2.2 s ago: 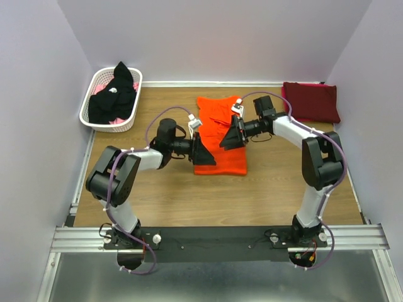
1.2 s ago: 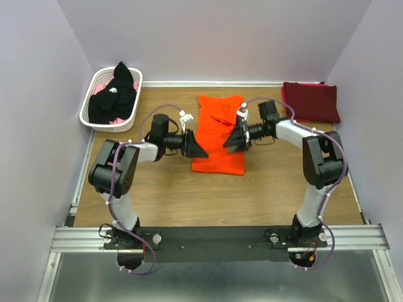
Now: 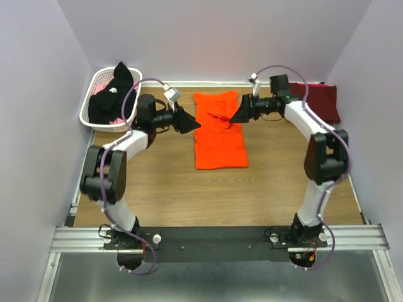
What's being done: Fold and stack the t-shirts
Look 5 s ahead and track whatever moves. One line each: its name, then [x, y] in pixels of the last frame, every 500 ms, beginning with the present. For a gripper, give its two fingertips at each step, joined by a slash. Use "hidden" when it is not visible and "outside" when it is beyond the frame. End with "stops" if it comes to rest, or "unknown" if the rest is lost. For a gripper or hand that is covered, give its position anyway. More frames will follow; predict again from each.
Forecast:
orange t-shirt: [220, 131] [220, 131] [219, 131] [219, 131] [219, 131] [218, 128] [218, 135] [225, 164] [226, 167] stops
robot's left gripper: [196, 119]/[201, 125] [203, 162]/[203, 167] [206, 165]/[205, 170] [204, 167]/[204, 172] [204, 167]/[204, 171] [203, 159]/[203, 159] [202, 169]/[202, 169] [205, 164]/[205, 164] [208, 155]/[208, 155] [207, 149]/[207, 156] [223, 153]/[222, 160]
robot's right gripper: [230, 122]/[237, 119] [238, 165]/[241, 158] [242, 171]/[244, 163] [243, 166]/[245, 157] [242, 169]/[244, 161] [241, 156]/[241, 156] [244, 158]/[244, 158] [244, 161]/[244, 161] [249, 162]/[249, 162] [245, 157]/[247, 153] [233, 147]/[235, 146]

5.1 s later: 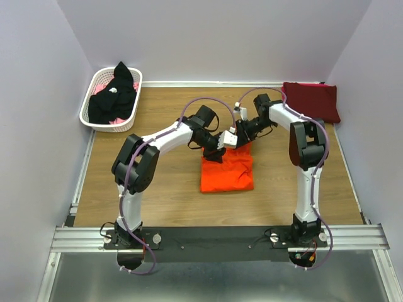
orange t-shirt: [227, 168] [223, 179] [221, 184] [221, 184] [221, 184] [222, 183] [223, 181] [224, 179] [223, 180] [223, 180] [224, 177]
robot's left gripper: [223, 155]/[222, 162] [221, 167]/[220, 174] [219, 166]/[218, 173] [223, 173]/[221, 181] [223, 174]/[222, 182] [223, 175]/[223, 175] [228, 161]/[228, 161] [226, 158]/[226, 158] [223, 163]/[223, 163] [224, 166]/[224, 166] [225, 156]/[225, 156]
robot's right gripper: [232, 148]/[234, 148] [226, 158]/[228, 158] [225, 160]/[226, 159] [221, 152]/[223, 152] [220, 155]/[221, 155] [218, 166]/[219, 166] [218, 168]/[219, 168] [218, 169]/[219, 169] [218, 161]/[218, 161] [219, 160]/[219, 159] [220, 165]/[220, 165]

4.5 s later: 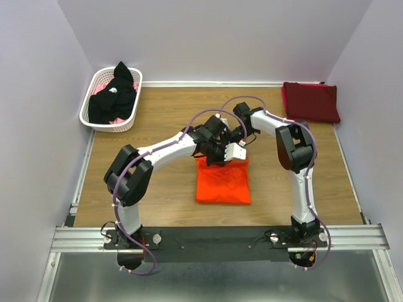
orange t-shirt: [223, 180] [224, 177] [224, 174] [223, 176] [223, 176] [223, 176] [223, 176] [222, 175] [222, 172] [223, 169] [224, 166]
robot's left gripper: [224, 166]/[224, 166] [225, 156]/[225, 156] [223, 153]/[223, 153] [222, 158]/[222, 158] [222, 139]/[222, 149] [197, 146]/[200, 153] [197, 155]/[200, 160] [200, 155]/[200, 155] [200, 148]/[200, 148] stops
robot's right gripper: [219, 160]/[219, 159] [220, 165]/[220, 165] [220, 166]/[220, 166] [220, 157]/[222, 155] [227, 142]/[234, 137] [239, 145]/[244, 143] [239, 152]/[244, 151] [242, 157]/[242, 157] [247, 151]/[247, 151] [248, 154]/[248, 154] [247, 151]/[247, 151]

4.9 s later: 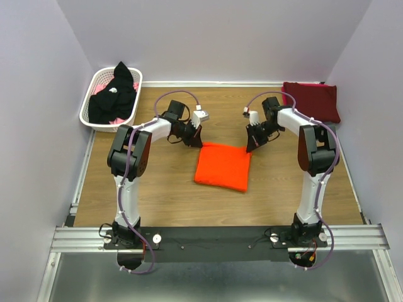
orange t-shirt: [223, 167] [227, 165] [229, 162] [227, 154] [226, 152] [226, 152] [225, 152] [223, 151] [221, 149] stops
robot's left gripper: [202, 146]/[202, 146] [193, 128]/[200, 138] [221, 139]/[226, 146] [210, 133]/[216, 135] [217, 129]/[223, 131] [214, 147]/[222, 142] [220, 148]/[227, 146] [215, 159]/[222, 154] [217, 156]/[224, 154] [208, 160]/[216, 157] [213, 129]/[220, 127]
robot's right gripper: [247, 152]/[247, 152] [243, 139]/[256, 135] [235, 147]/[244, 148] [231, 140]/[240, 142] [231, 128]/[239, 134] [228, 139]/[235, 150] [229, 134]/[235, 146] [229, 146]/[235, 160] [223, 141]/[228, 155] [225, 153]/[231, 168] [225, 121]/[230, 132]

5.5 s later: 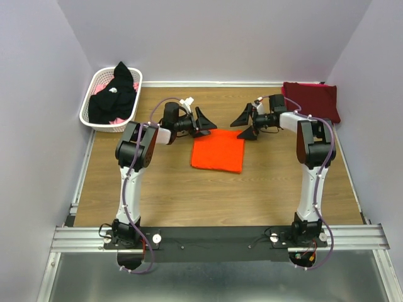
orange t-shirt: [218, 151] [215, 145] [215, 145] [215, 145] [215, 145] [215, 145] [215, 144] [216, 144] [217, 144] [224, 137] [248, 117]
robot's left gripper: [210, 131]/[216, 126] [198, 107]/[208, 107] [198, 87]/[211, 101] [239, 153]/[240, 167] [238, 162]/[237, 173] [236, 162]/[236, 162] [240, 157]/[240, 157] [242, 154]/[242, 154] [244, 152]/[244, 152] [241, 146]/[242, 152] [215, 121]/[224, 140]
robot's right gripper: [231, 126]/[236, 137] [231, 115]/[237, 124] [244, 107]/[257, 110] [250, 135]/[263, 140] [248, 137]/[261, 144] [246, 142]/[257, 151] [243, 142]/[250, 154] [236, 138]/[240, 149] [232, 134]/[234, 141] [232, 131]/[232, 131] [256, 99]/[256, 99]

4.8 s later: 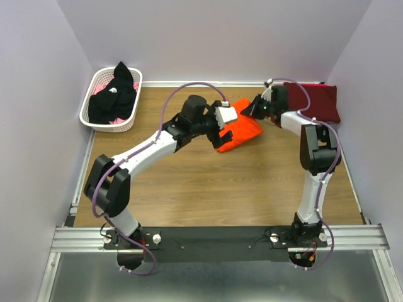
orange t-shirt: [236, 125] [266, 104] [277, 96] [283, 91] [292, 87] [300, 93] [303, 97] [306, 101] stops
robot's left gripper: [225, 120]/[232, 139] [208, 128]/[217, 146] [204, 132]/[213, 150] [204, 133]/[213, 151] [204, 133]/[213, 151] [204, 134]/[213, 152] [205, 134]/[213, 152] [204, 136]/[212, 154] [194, 130]/[205, 145] [188, 126]/[200, 141] [189, 129]/[201, 143]
robot's right gripper: [242, 113]/[242, 113] [273, 87]/[273, 87] [280, 81]/[280, 81] [285, 78]/[285, 78] [296, 72]/[296, 72] [306, 78]/[306, 78] [312, 82]/[312, 82] [311, 95]/[320, 93] [311, 88]/[329, 87] [307, 75]/[322, 78] [307, 89]/[319, 94]

